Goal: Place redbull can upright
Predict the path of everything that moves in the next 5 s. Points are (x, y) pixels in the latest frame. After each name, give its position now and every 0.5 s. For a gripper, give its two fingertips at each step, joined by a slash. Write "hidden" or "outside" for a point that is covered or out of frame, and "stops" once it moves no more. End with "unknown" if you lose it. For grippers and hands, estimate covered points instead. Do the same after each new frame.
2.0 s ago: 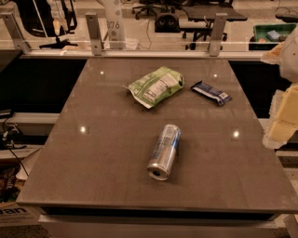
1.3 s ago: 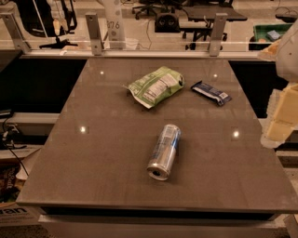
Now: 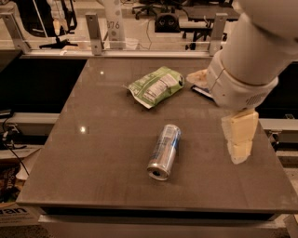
silver and blue Red Bull can: (164, 152) (164, 152) (164, 152) (164, 152) (164, 152) (164, 152) (164, 152) (164, 152) (164, 151) (162, 143) (161, 135)
robot gripper with yellow fingers: (187, 78)/(237, 162) (162, 91)/(219, 165) (139, 101)/(199, 166) (134, 113)/(199, 171) (128, 125)/(200, 177) (124, 135)/(200, 180) (123, 140)/(201, 179) (134, 152)/(189, 177) (148, 159)/(174, 170) (145, 150)/(170, 163) (141, 137)/(164, 154)

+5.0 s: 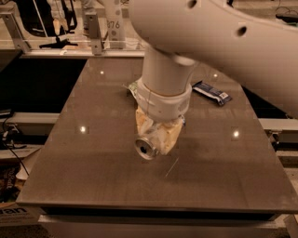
silver and blue Red Bull can: (161, 135) (156, 122) (152, 112) (151, 107) (150, 102) (153, 101) (157, 101) (163, 105) (168, 109) (170, 111) (172, 114)
robot gripper with yellow fingers: (141, 137)/(164, 154) (137, 117)/(154, 139) (135, 103)/(147, 127) (137, 96)/(144, 119) (138, 88)/(141, 112) (145, 86)/(144, 109) (153, 84)/(150, 107) (160, 86)/(156, 111) (166, 90)/(160, 113) (169, 94)/(162, 115) (171, 98)/(165, 117)

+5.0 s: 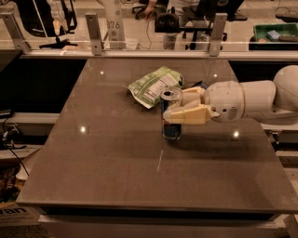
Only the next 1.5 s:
robot gripper with yellow fingers: (171, 98)/(165, 117) (173, 99)/(166, 119) (175, 96)/(172, 127) (177, 90)/(180, 140)

